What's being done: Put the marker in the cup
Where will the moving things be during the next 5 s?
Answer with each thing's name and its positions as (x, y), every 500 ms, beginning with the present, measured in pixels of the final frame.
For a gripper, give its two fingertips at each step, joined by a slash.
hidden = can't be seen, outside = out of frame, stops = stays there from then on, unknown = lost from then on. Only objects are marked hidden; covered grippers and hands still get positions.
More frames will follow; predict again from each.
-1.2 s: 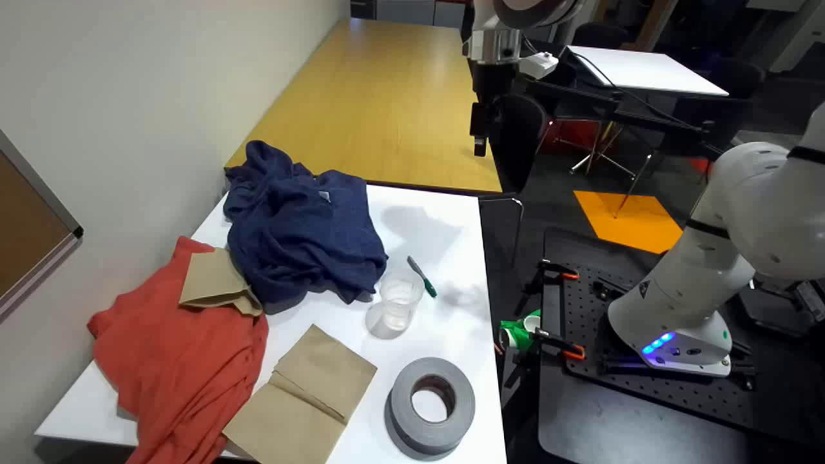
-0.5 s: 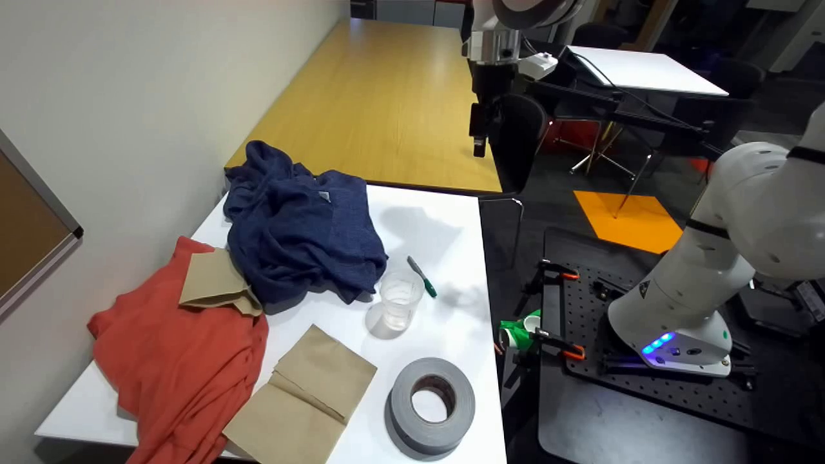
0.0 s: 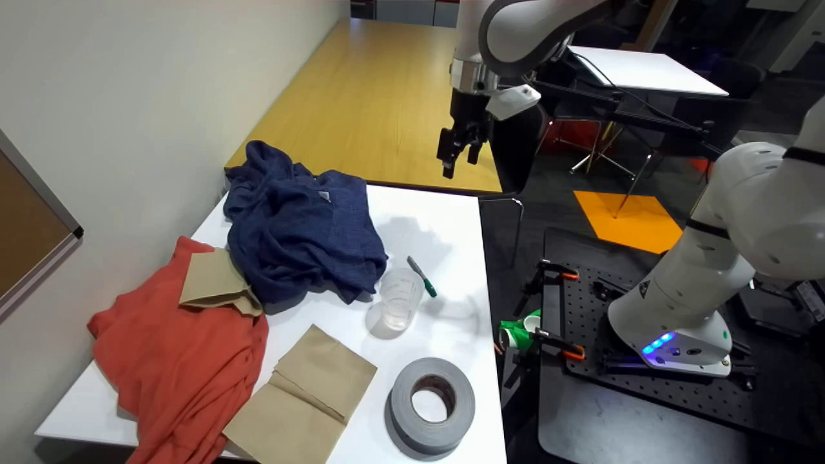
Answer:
green-capped marker: (421, 277) (421, 277) (421, 277) (421, 277) (421, 277) (421, 278) (420, 266) (424, 238) (435, 220) (442, 216) (435, 217)
gripper: (470, 163)/(449, 176) (447, 199)/(419, 209) (438, 231)/(408, 241) (431, 249)/(401, 260) (428, 257)/(400, 268) (417, 261)/(406, 265) (412, 256)/(408, 257) (408, 222)/(405, 224) (415, 208)/(413, 211) (418, 211)/(418, 214) (419, 212)/(420, 216)

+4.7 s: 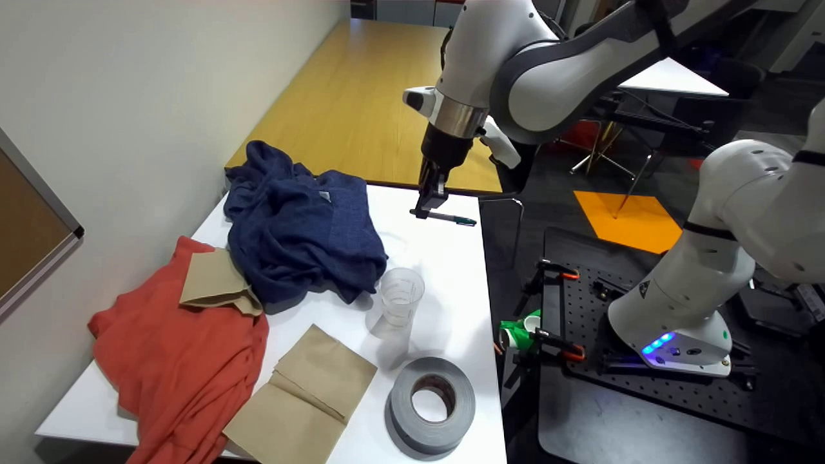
green-capped marker: (443, 217) (428, 217) (413, 217) (401, 219) (402, 229) (407, 249) (402, 259) (398, 269) (401, 280) (398, 297) (398, 301)
gripper: (419, 211)/(420, 215) (411, 211)/(412, 215) (390, 214)/(393, 217) (384, 209)/(388, 213) (393, 219)/(398, 222) (400, 240)/(405, 243) (397, 249)/(403, 252) (392, 260)/(398, 263) (393, 272)/(399, 275) (394, 279)/(403, 284) (377, 270)/(407, 286)

